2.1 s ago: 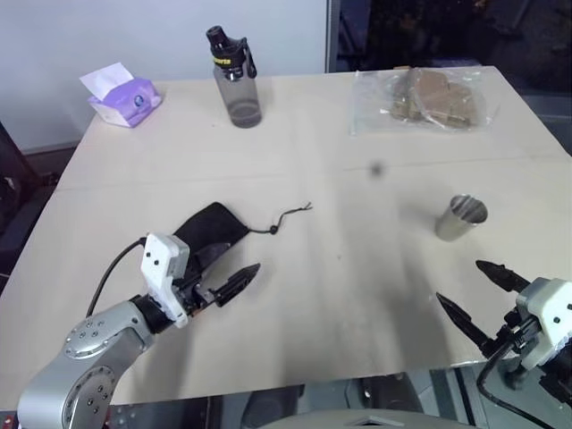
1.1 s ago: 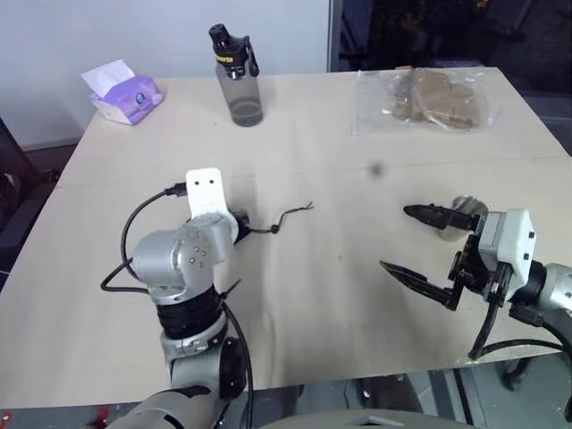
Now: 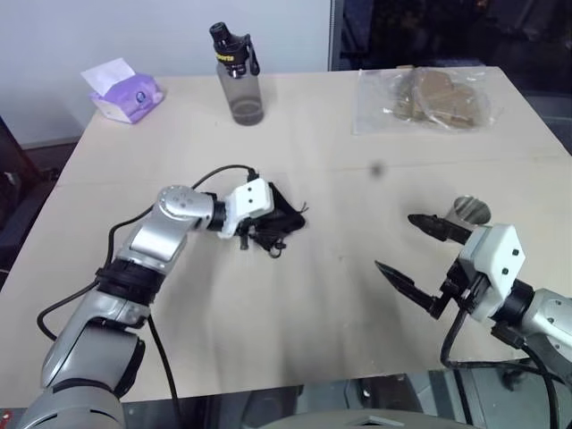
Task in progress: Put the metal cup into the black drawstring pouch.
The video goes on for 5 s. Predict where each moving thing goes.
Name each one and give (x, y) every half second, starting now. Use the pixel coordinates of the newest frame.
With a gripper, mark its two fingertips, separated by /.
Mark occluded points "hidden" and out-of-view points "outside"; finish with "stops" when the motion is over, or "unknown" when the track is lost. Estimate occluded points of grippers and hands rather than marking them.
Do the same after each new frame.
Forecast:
black drawstring pouch: (266, 212) (261, 212) (261, 211) (269, 211) (277, 211) (281, 212) (285, 213) (283, 217) stops
metal cup: (461, 218) (457, 216) (457, 216) (457, 216) (455, 216) (452, 211) stops
left gripper: (282, 231)/(286, 235) (285, 229)/(288, 234) (277, 226)/(280, 230) (290, 214)/(282, 231) (296, 212)/(293, 218) (300, 213)/(297, 218) (304, 214)/(301, 219) (301, 218)/(299, 223) stops
right gripper: (408, 217)/(374, 260) (402, 234)/(371, 279) (401, 233)/(369, 279) (425, 225)/(394, 265) (454, 211)/(430, 240) (455, 213)/(448, 226) (461, 220)/(453, 231) (457, 199)/(450, 216) (452, 199)/(445, 216) (450, 196)/(442, 214) (453, 200)/(452, 214)

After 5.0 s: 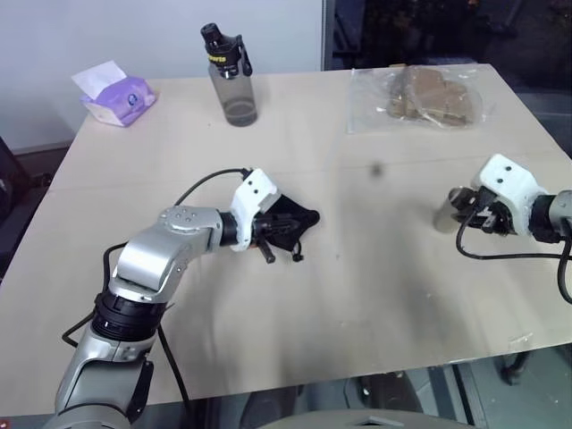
black drawstring pouch: (282, 220) (288, 214) (296, 208) (300, 212) (295, 214) (297, 211) (288, 199) (283, 204) (284, 208) (283, 199) (281, 191)
metal cup: (455, 210) (405, 205) (354, 203) (345, 219) (344, 216) (345, 214) (329, 211) (334, 218) (338, 210) (322, 210) (311, 204)
left gripper: (299, 221)/(298, 226) (307, 211)/(306, 217) (317, 205)/(316, 210) (322, 218)/(320, 223) (318, 224)/(316, 230) (323, 214)/(321, 219) (320, 202)/(319, 207) (304, 200)/(302, 205) (307, 203)/(306, 208) (315, 201)/(314, 206) (318, 198)/(317, 203)
right gripper: (453, 200)/(452, 214) (408, 200)/(403, 210) (360, 202)/(351, 209) (347, 218)/(339, 221) (346, 215)/(338, 220) (348, 214)/(340, 218) (330, 211)/(322, 215) (336, 224)/(328, 230) (341, 215)/(333, 221) (325, 216)/(318, 222) (313, 212)/(307, 219)

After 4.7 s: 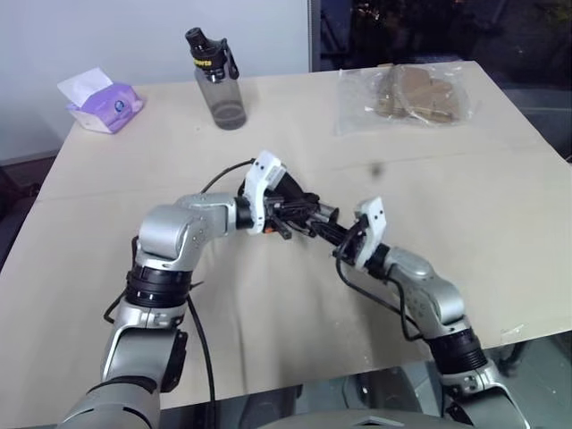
black drawstring pouch: (280, 196) (281, 188) (285, 179) (289, 179) (297, 193) (310, 202) (320, 196) (322, 182) (326, 179) (357, 189) (370, 198)
left gripper: (318, 205)/(317, 210) (317, 193)/(317, 198) (321, 188)/(321, 193) (327, 186)/(327, 191) (334, 189)/(334, 194) (334, 187)/(333, 192) (328, 173)/(328, 178) (324, 157)/(324, 162) (329, 156)/(329, 162) (356, 144)/(364, 156) (378, 145)/(388, 161)
right gripper: (317, 216)/(310, 223) (311, 210)/(304, 216) (309, 193)/(304, 199) (306, 190)/(300, 197) (305, 199)/(298, 208) (333, 198)/(321, 216) (355, 200)/(334, 221) (338, 210)/(321, 221) (349, 192)/(345, 198) (389, 131)/(385, 138) (403, 123)/(400, 130)

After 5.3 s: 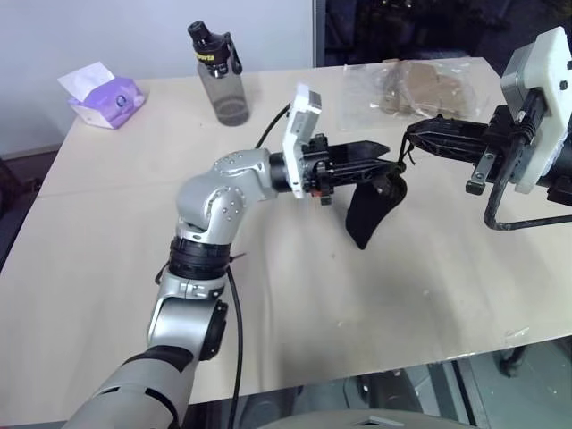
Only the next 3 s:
black drawstring pouch: (374, 204) (374, 204) (376, 205) (377, 206) (379, 208) (383, 208) (404, 206)
left gripper: (391, 148)/(399, 165) (399, 164)/(407, 178) (399, 159)/(407, 172) (409, 143)/(420, 163) (392, 177)/(398, 187) (366, 181)/(370, 190) (326, 173)/(345, 193)
right gripper: (408, 128)/(406, 135) (408, 126)/(405, 133) (413, 125)/(411, 132) (414, 122)/(412, 130) (435, 96)/(433, 103) (484, 82)/(473, 91) (482, 165)/(442, 185)

